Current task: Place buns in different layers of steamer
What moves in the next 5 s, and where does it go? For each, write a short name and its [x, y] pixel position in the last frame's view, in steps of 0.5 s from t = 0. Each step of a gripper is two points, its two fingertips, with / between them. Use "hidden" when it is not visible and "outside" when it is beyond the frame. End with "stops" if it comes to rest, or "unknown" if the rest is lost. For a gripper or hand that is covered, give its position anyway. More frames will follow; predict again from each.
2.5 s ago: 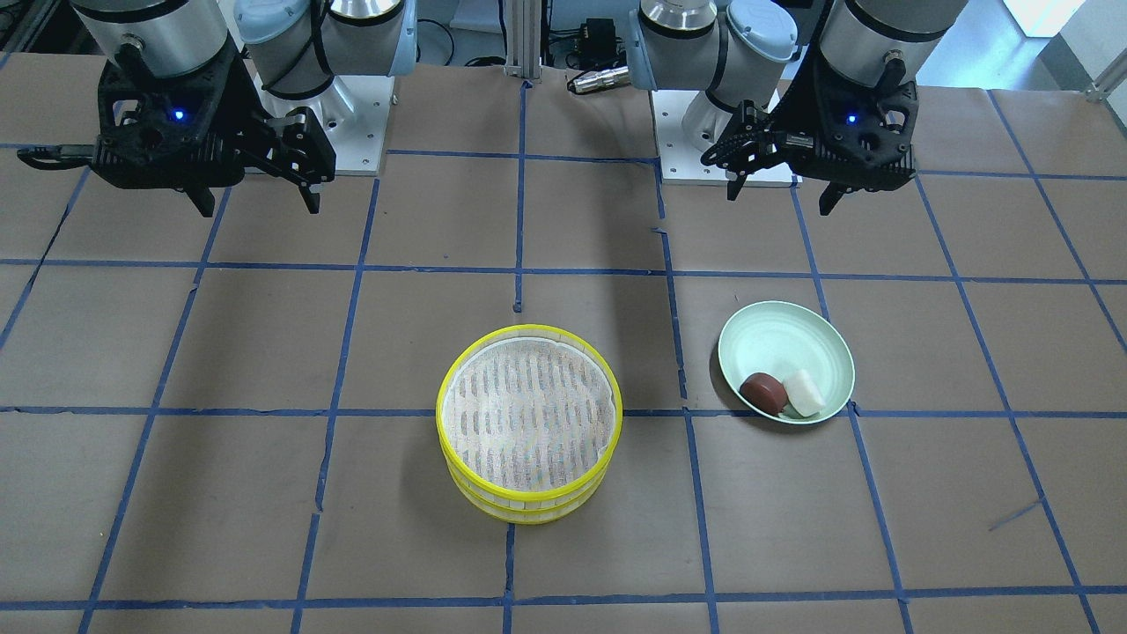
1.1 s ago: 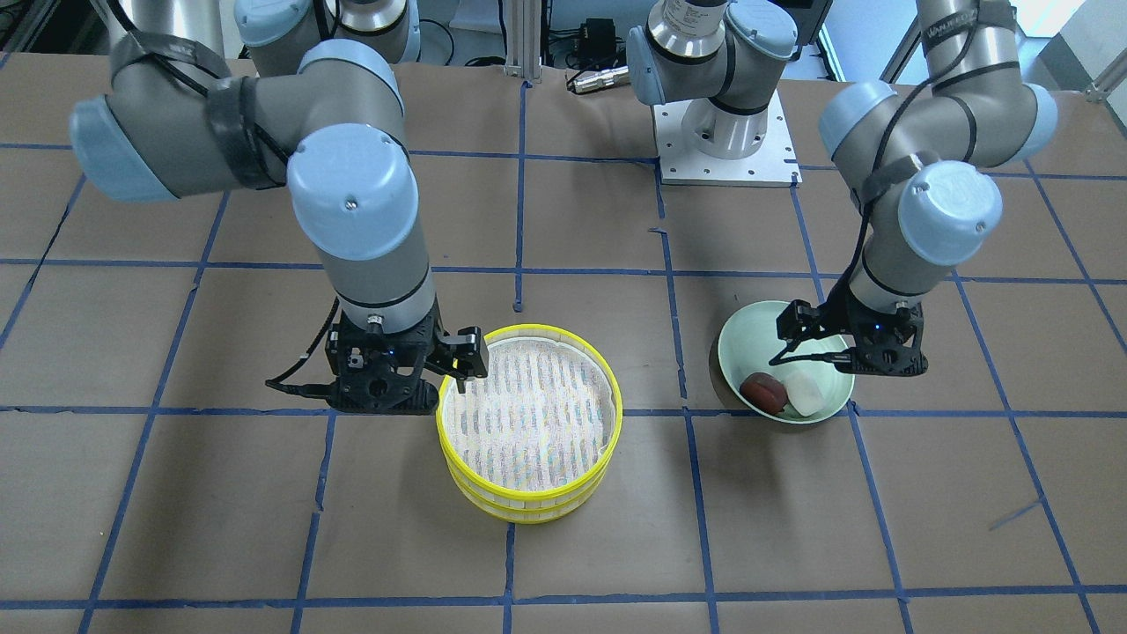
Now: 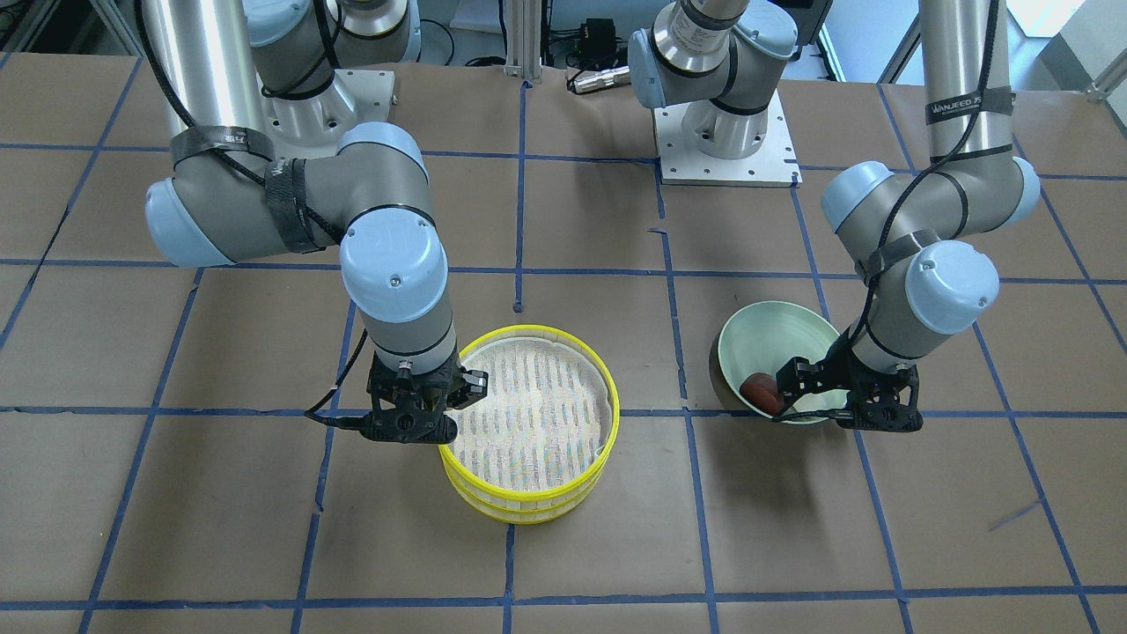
yellow-rimmed steamer layer: [528, 419] [420, 394] [312, 369] [255, 344] [217, 319] [192, 301] [220, 308] [280, 331] [455, 408] [522, 433] [533, 429]
robot's left gripper: [846, 403]/[788, 400] [850, 397]/[798, 396] [829, 398]/[822, 399] [833, 396]/[831, 396] [735, 380]/[733, 380] [553, 400]/[551, 400] [547, 411]/[510, 412] [699, 399]/[628, 396] [826, 358]/[761, 352] [838, 371]/[779, 367] [813, 377]/[757, 380]
robot's right gripper: [444, 410]/[430, 410] [411, 388]/[405, 388] [232, 362]/[225, 362] [98, 310]/[89, 309] [79, 294]/[70, 293] [80, 293]/[71, 293] [84, 293]/[75, 292] [181, 312]/[173, 311] [362, 384]/[355, 382] [443, 408]/[437, 406] [448, 403]/[442, 401]

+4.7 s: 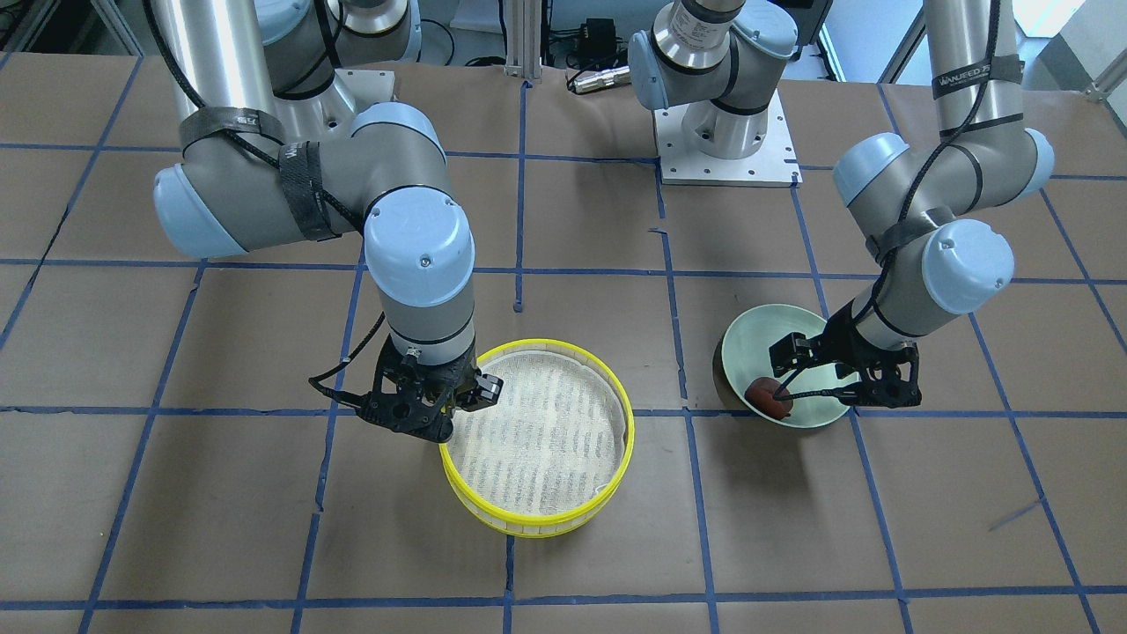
brown bun: [768, 396] [768, 396] [769, 396] [772, 395] [769, 393] [651, 368] [604, 380] [571, 391] [566, 390] stops
robot's left gripper: [834, 374]/[777, 372] [803, 378]/[748, 381] [790, 388]/[749, 389] [776, 397]/[771, 397] [773, 381]/[767, 381] [662, 359]/[657, 360] [547, 389]/[541, 390] [563, 396]/[511, 399] [641, 370]/[574, 366] [779, 270]/[704, 265] [806, 192]/[728, 189]
robot's right gripper: [449, 408]/[443, 406] [447, 399]/[441, 398] [445, 392]/[439, 391] [444, 390]/[438, 388] [453, 393]/[413, 383] [356, 339]/[274, 326] [311, 251]/[222, 242] [307, 246]/[217, 237] [305, 242]/[213, 234] stops

